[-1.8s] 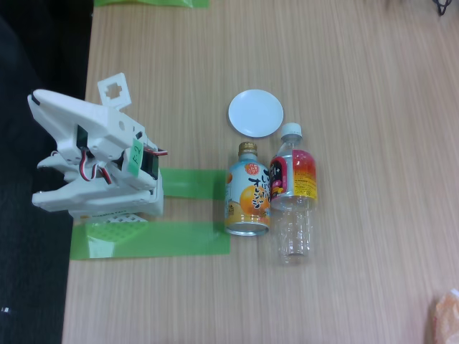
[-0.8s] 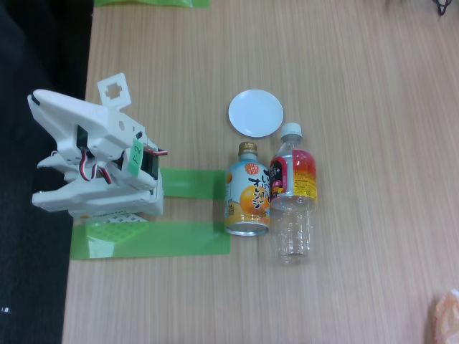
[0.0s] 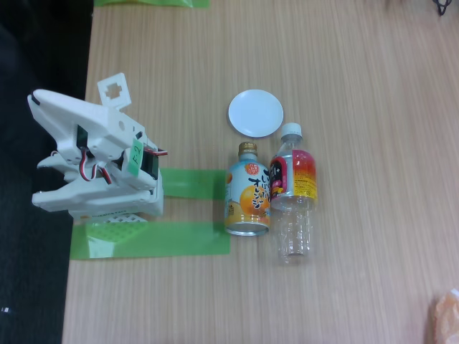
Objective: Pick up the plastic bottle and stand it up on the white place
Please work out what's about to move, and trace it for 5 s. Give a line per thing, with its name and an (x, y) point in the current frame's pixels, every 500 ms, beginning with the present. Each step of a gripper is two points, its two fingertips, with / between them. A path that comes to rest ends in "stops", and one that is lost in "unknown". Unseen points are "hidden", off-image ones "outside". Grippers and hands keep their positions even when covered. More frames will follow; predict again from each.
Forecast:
gripper: (31, 94)/(31, 94) (31, 94)/(31, 94) (31, 94)/(31, 94) (44, 89)/(44, 89) (45, 16)/(45, 16) (211, 68)/(192, 39) (291, 65)/(301, 36) outside (291, 33)/(308, 10) (287, 43)/(306, 22) (267, 77)/(286, 61)

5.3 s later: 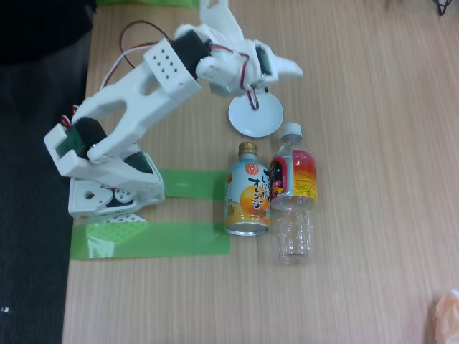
gripper: (272, 90)/(292, 75) (267, 129)/(289, 119) (274, 134)/(294, 124) (273, 118)/(292, 106) (277, 124)/(296, 113) (287, 132)/(306, 122) (285, 133)/(304, 124) (283, 140)/(302, 131) stops

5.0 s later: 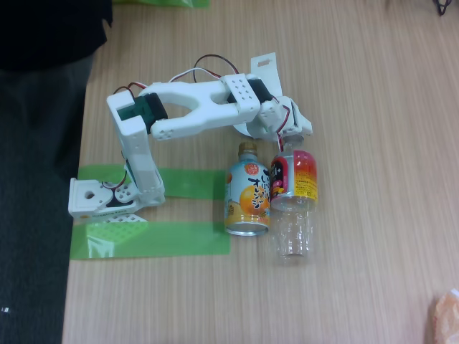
clear plastic bottle with pink and yellow label: (293, 196) (301, 185) (310, 175) (318, 164) (289, 145) (257, 117) (229, 72) (211, 26) (233, 40) (257, 55) (252, 27)
gripper: (283, 140)/(302, 131) (283, 139)/(296, 133) (292, 130)/(305, 124) (302, 97)/(315, 88) (272, 68)/(284, 58) (241, 33)/(251, 26) outside outside outside outside outside

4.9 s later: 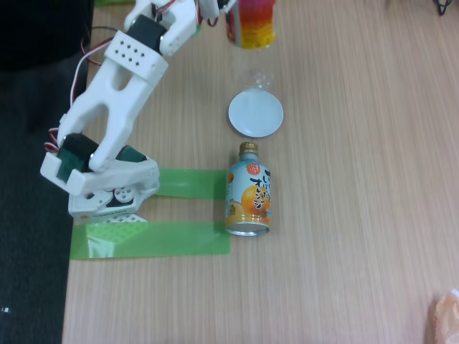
clear plastic bottle with pink and yellow label: (252, 26) (251, 33) (251, 39) (252, 45) (249, 54) (245, 65) (254, 59) (262, 61) (263, 70) (261, 71) (257, 70)
gripper: outside outside outside outside outside outside outside outside (263, 7)/(274, 8) (255, 5)/(266, 6) (254, 9)/(266, 10)

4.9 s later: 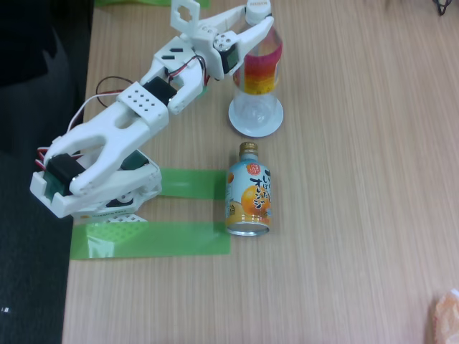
clear plastic bottle with pink and yellow label: (257, 70) (257, 70) (264, 77) (271, 83) (276, 89) stops
small round white plate: (256, 113) (256, 112) (259, 115) (262, 118) (265, 121) (268, 124) stops
gripper: (254, 8)/(266, 9) (254, 9)/(266, 10) (254, 10)/(277, 11) (258, 21)/(281, 21) (273, 45)/(295, 46) (271, 41)/(297, 42) (244, 36)/(271, 36) (253, 82)/(240, 71) (214, 76)/(159, 37) (93, 78)/(70, 73) (66, 86)/(66, 86)

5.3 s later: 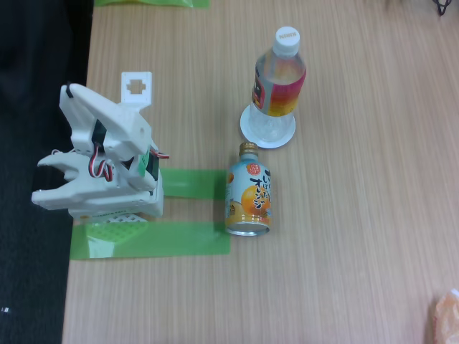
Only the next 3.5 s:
gripper: (66, 86)/(66, 86) (51, 89)/(51, 89) (33, 94)/(33, 94) stops

